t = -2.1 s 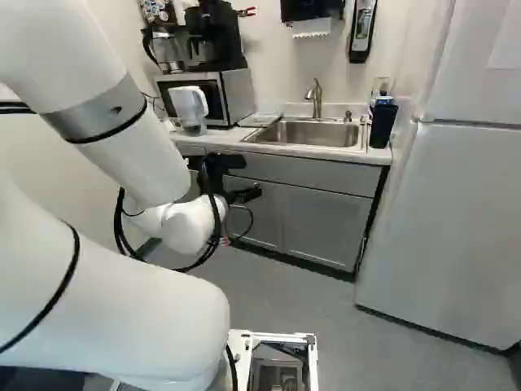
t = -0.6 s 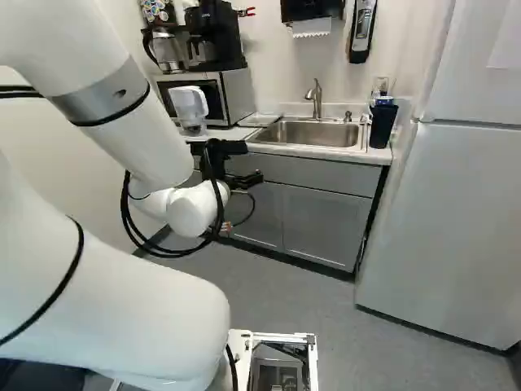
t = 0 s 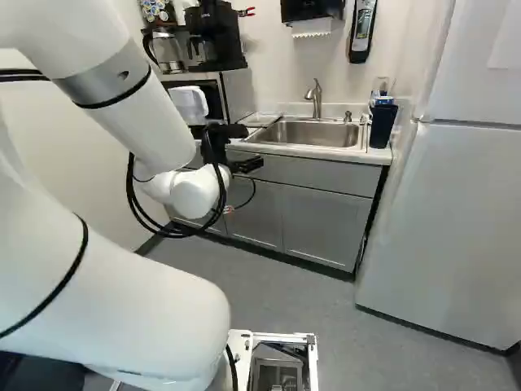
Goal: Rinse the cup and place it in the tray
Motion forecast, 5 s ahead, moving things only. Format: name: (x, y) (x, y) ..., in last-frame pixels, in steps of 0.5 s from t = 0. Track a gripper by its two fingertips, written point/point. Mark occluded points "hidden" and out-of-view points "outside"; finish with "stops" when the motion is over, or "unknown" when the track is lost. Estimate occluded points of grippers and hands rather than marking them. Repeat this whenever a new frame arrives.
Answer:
black gripper with orange tips: (262, 160)/(223, 159) (262, 147)/(222, 147) (262, 139)/(222, 138) (262, 130)/(222, 130) (262, 121)/(221, 122) (262, 114)/(220, 114) (261, 108)/(219, 108) (261, 102)/(219, 102) (261, 94)/(218, 95) (261, 86)/(217, 87) (260, 78)/(216, 79)

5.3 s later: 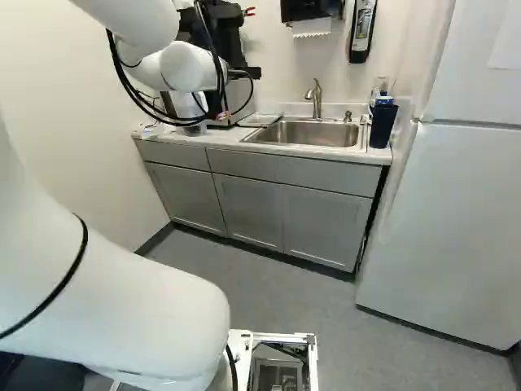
dark blue cup: (383, 126) (383, 126) (383, 126) (383, 126) (384, 129) (369, 130) (346, 129) (328, 129) (316, 130) (323, 133) (326, 136)
metal faucet handle: (317, 86) (317, 86) (317, 86) (317, 86) (314, 86) (296, 87) (269, 88) (246, 90) (229, 92) stops
black gripper with orange tips: (260, 73)/(216, 74) (259, 60)/(214, 62) stops

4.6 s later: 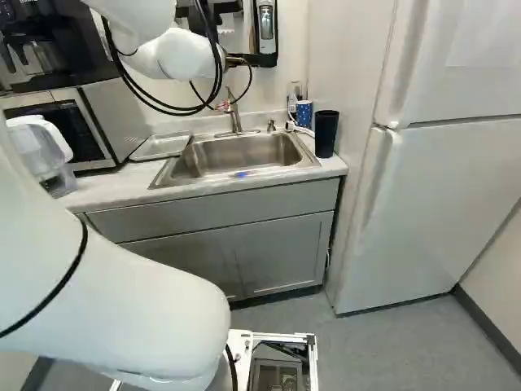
black gripper with orange tips: (259, 60)/(214, 62) (259, 60)/(214, 62) (259, 60)/(214, 62) (260, 60)/(217, 61) (261, 64)/(219, 62) (259, 75)/(220, 71) (258, 87)/(220, 80) (257, 96)/(222, 89) (258, 95)/(224, 88) stops

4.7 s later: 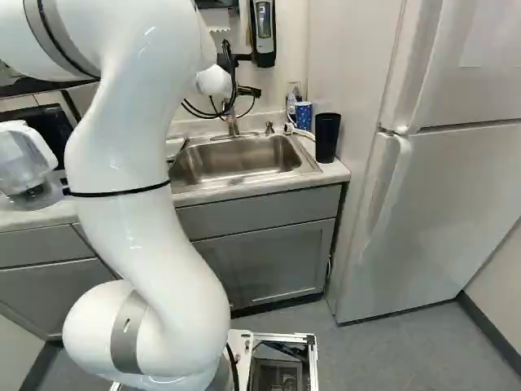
black gripper with orange tips: (260, 94)/(225, 87) (260, 90)/(225, 84) (260, 86)/(226, 82) (261, 87)/(226, 82) (263, 88)/(227, 83) (265, 88)/(227, 83) (268, 88)/(228, 83) (268, 89)/(227, 84) (265, 91)/(223, 86) (260, 98)/(218, 95) (256, 114)/(215, 115)

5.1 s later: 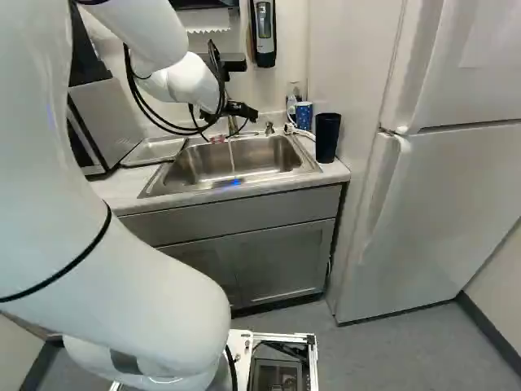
black gripper with orange tips: (255, 118)/(214, 119) (253, 136)/(213, 141) (256, 147)/(212, 153) (253, 146)/(211, 148) (251, 145)/(210, 141) (250, 142)/(211, 131) (250, 140)/(215, 123) (254, 138)/(222, 118) (258, 136)/(228, 114) (265, 134)/(235, 110) (273, 131)/(243, 107)

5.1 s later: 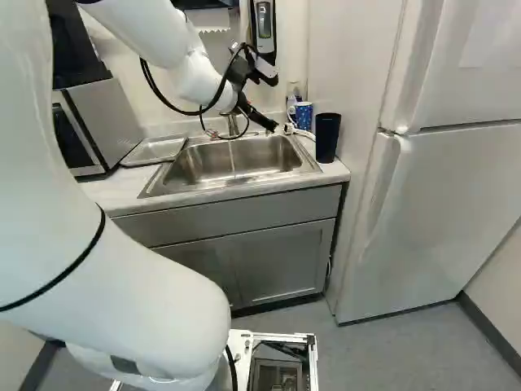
black gripper with orange tips: (275, 130)/(246, 107) (286, 131)/(257, 107) (292, 134)/(267, 109) (300, 145)/(282, 119) (305, 154)/(290, 129) (310, 153)/(295, 133) (314, 149)/(299, 131) (324, 143)/(310, 126) (336, 140)/(321, 123) (340, 138)/(327, 126) (341, 135)/(329, 124)

